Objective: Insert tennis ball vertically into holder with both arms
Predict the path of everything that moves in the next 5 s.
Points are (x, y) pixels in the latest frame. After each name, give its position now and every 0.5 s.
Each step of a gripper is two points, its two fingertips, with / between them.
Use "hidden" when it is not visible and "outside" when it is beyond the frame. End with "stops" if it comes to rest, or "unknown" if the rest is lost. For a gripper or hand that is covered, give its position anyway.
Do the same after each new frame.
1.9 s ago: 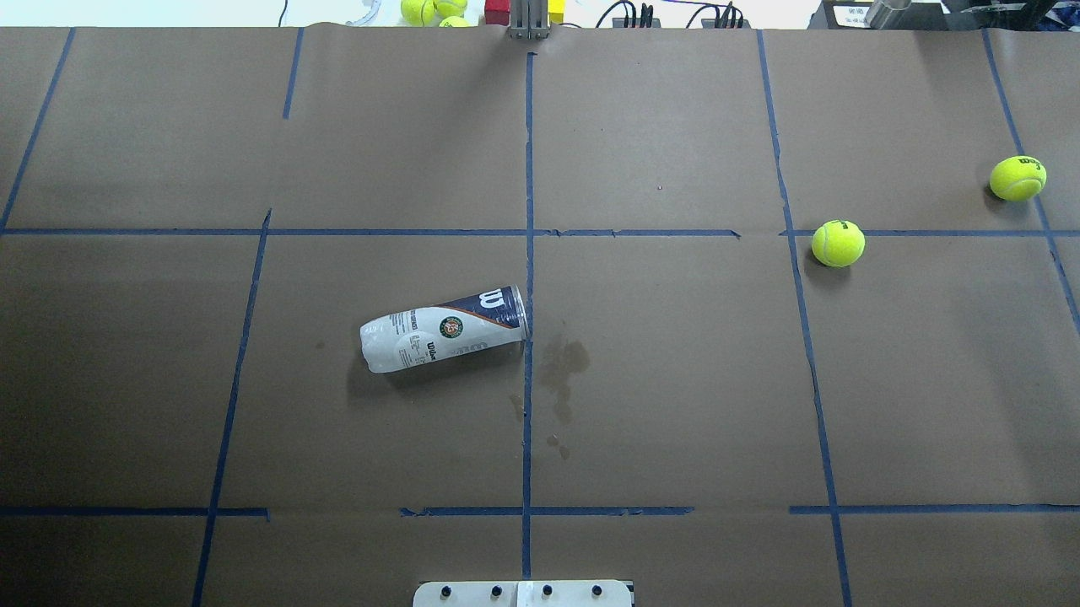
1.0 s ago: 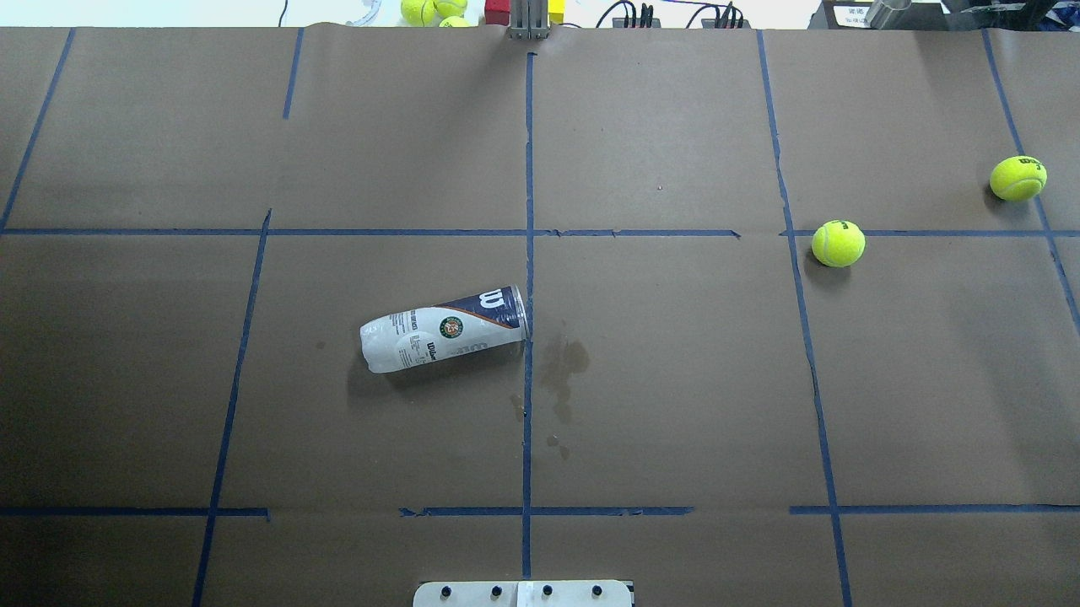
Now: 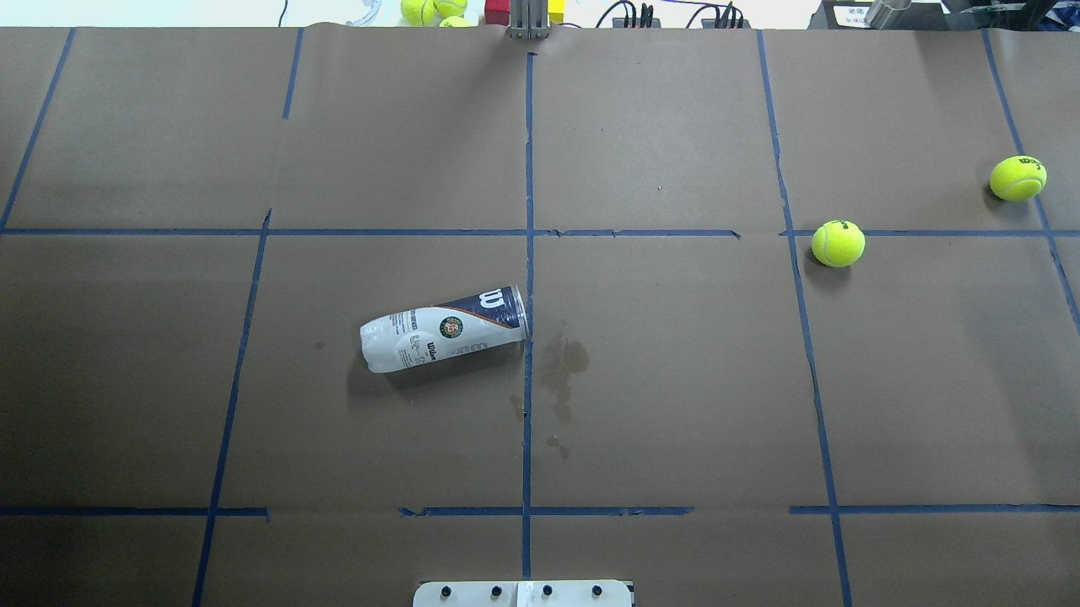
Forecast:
robot's left gripper: outside outside (19, 217)/(38, 259) (239, 197)/(259, 252) (407, 248)/(431, 309) (496, 264)/(516, 327) (501, 248)/(511, 311) (495, 270)/(508, 332) (497, 290)/(514, 350) stops

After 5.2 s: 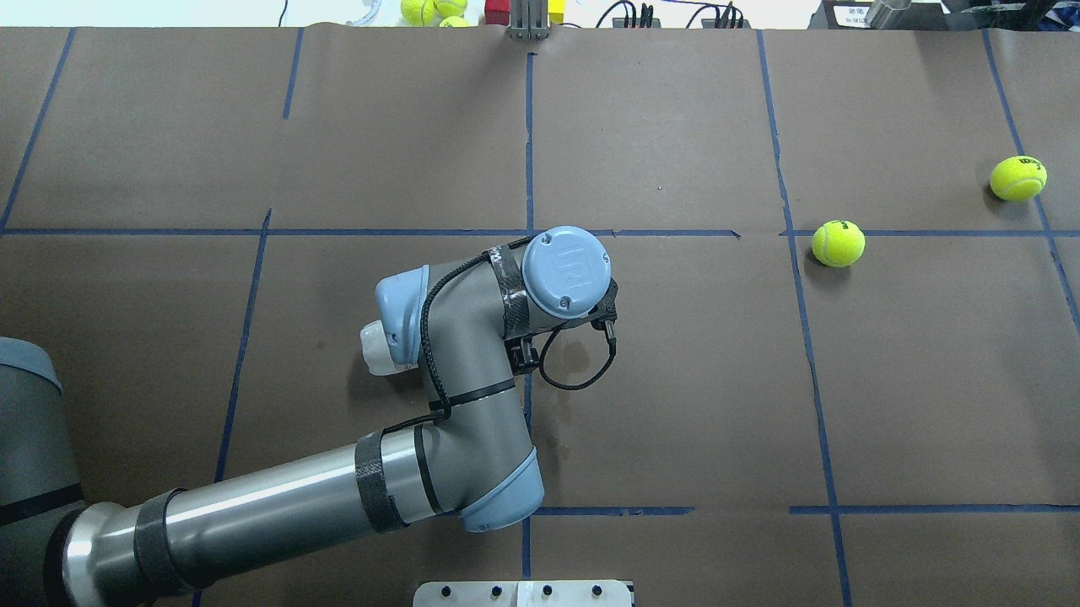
tennis ball can: (444, 330) (444, 330) (444, 330) (444, 330) (447, 329) hidden (510, 296) (560, 287) (559, 294) (545, 302) (535, 307)
robot's left gripper: (499, 292)/(509, 353) (494, 285)/(503, 346) (490, 288)/(498, 349) (489, 293)/(497, 347) (493, 297)/(499, 340) (510, 281)/(516, 326) (544, 249)/(557, 300) (577, 240)/(600, 292) (568, 249)/(590, 298) (548, 260)/(567, 308) (538, 269)/(555, 318)
robot's right gripper: outside outside outside outside outside outside outside outside (1056, 235)/outside (967, 228)/(1033, 223) (899, 223)/(963, 216)

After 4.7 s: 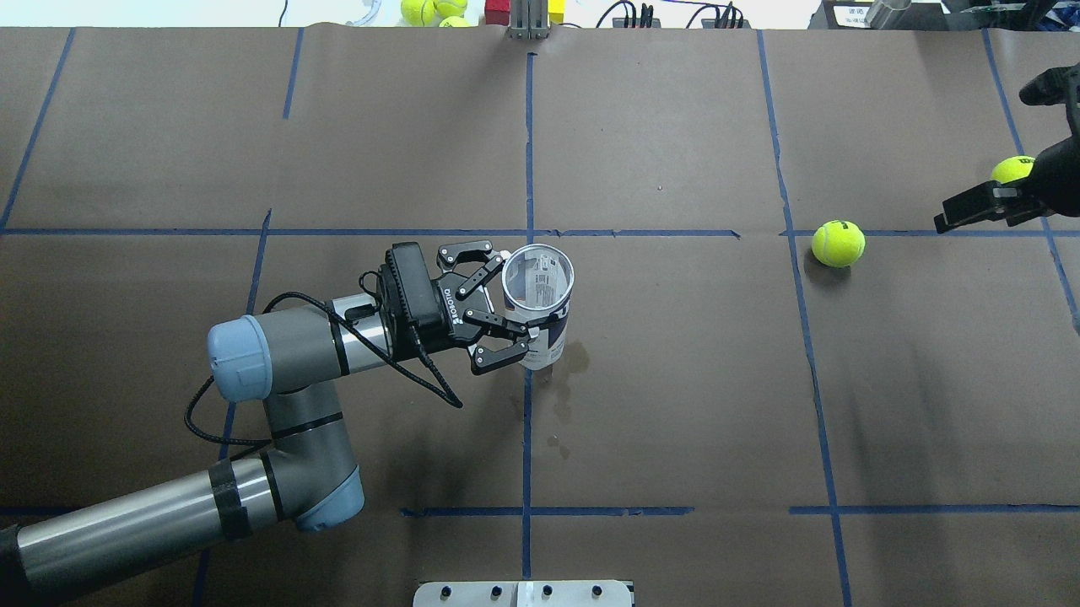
yellow tennis ball: (837, 244) (837, 244) (837, 244) (836, 244) (835, 244) (802, 220) (722, 199) (593, 226) (538, 273) (538, 297) (537, 322)
robot's left gripper: (541, 266)/(559, 314) (536, 270)/(554, 319) (536, 271)/(553, 320) (536, 270)/(554, 320) (536, 270)/(554, 320) (536, 271)/(554, 321) (539, 280)/(557, 330) (543, 287)/(561, 338) stops
robot's right gripper: (938, 227)/(1004, 220) (869, 219)/(932, 212) (820, 220)/(881, 211) (801, 243)/(860, 231) (805, 252)/(850, 241) (790, 223)/(833, 216) (688, 194)/(735, 204) (545, 212)/(598, 235) (503, 256)/(558, 277) (506, 264)/(560, 284) (490, 274)/(567, 301)

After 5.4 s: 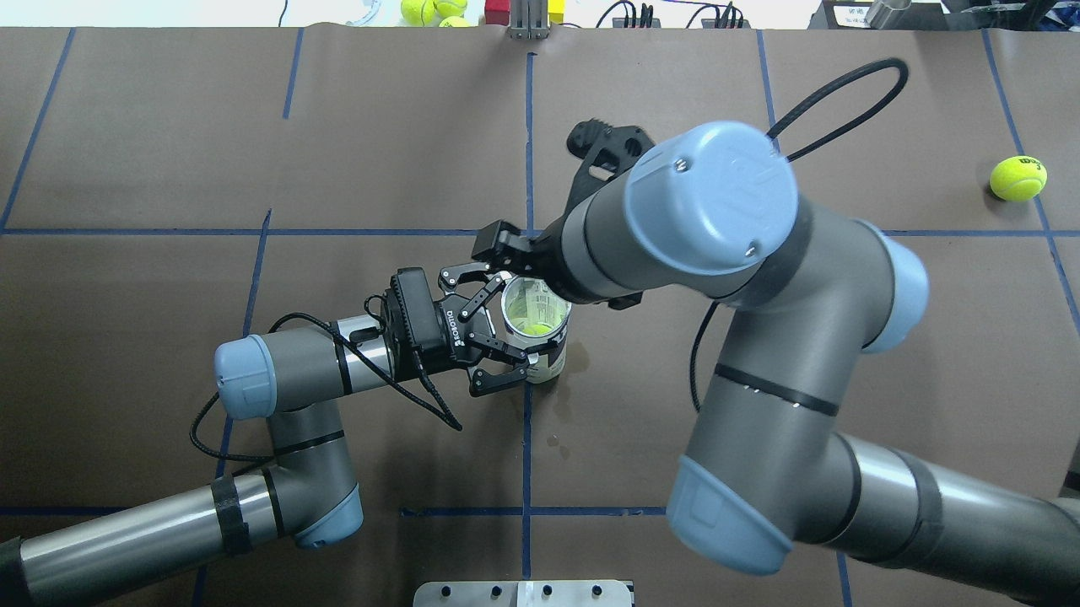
yellow tennis ball: (1018, 179) hidden (1018, 179) (1018, 179) (1018, 179) (1018, 179) (1016, 179) (1005, 165) (935, 142) (758, 210) (612, 254)
robot's right gripper: (497, 265)/(574, 292) (651, 224)/(722, 239) (888, 172)/(957, 163) (997, 154)/(1056, 138) (1006, 162)/(1061, 144) (1001, 172)/(1055, 153) (993, 190)/(1044, 170) (989, 174)/(1027, 160) (908, 136)/(951, 132) (719, 208)/(770, 223) (567, 244)/(622, 265)

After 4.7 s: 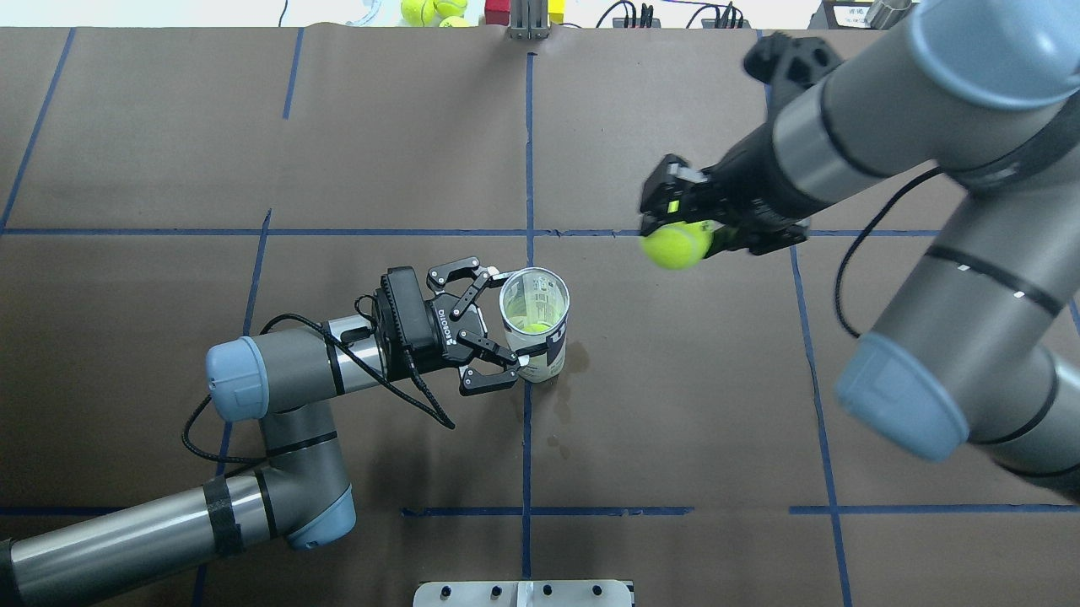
yellow tennis ball: (677, 239) (563, 264) (532, 276) (535, 307) (537, 329) stops
robot's left gripper: (525, 280)/(548, 345) (525, 280)/(548, 345) (525, 279)/(548, 344) (527, 278)/(551, 344) (516, 281)/(539, 348) (454, 296)/(474, 364) (428, 264)/(454, 333) (400, 190)/(439, 248) (332, 109)/(382, 150) (182, 64)/(241, 92) outside/(48, 104)
robot's right gripper: (641, 229)/(694, 248) (534, 252)/(589, 273) (503, 265)/(557, 284) (492, 269)/(565, 294) (491, 266)/(569, 293) (516, 227)/(594, 258) (586, 180)/(660, 217) (694, 165)/(767, 184) (830, 137)/(903, 135) (967, 118)/(1031, 100) (1038, 147)/outside

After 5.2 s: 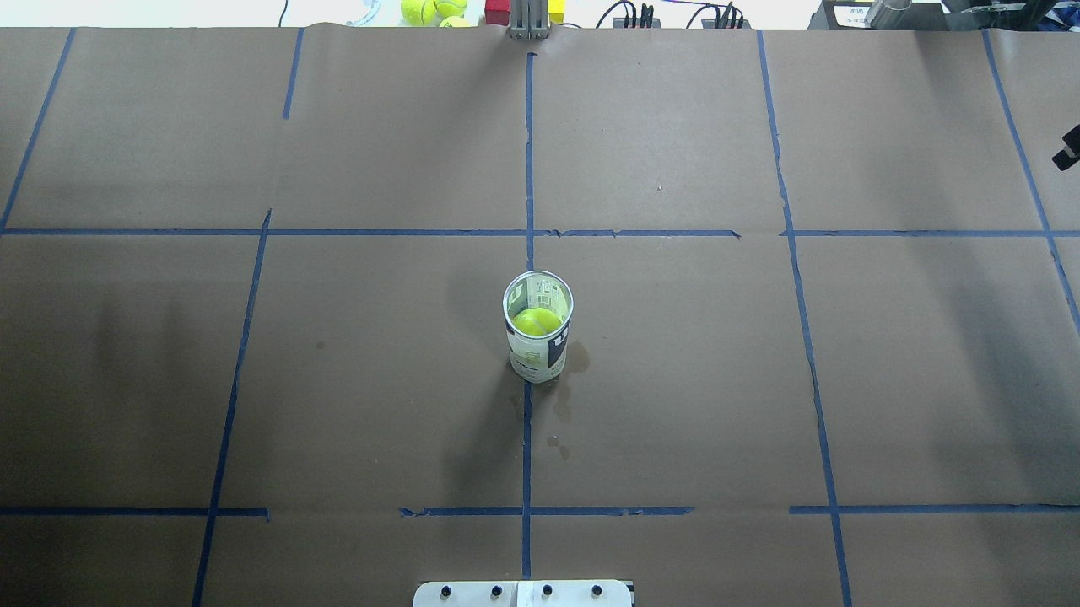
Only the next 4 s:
robot's right gripper: (1059, 165)/outside outside outside outside outside outside outside outside outside

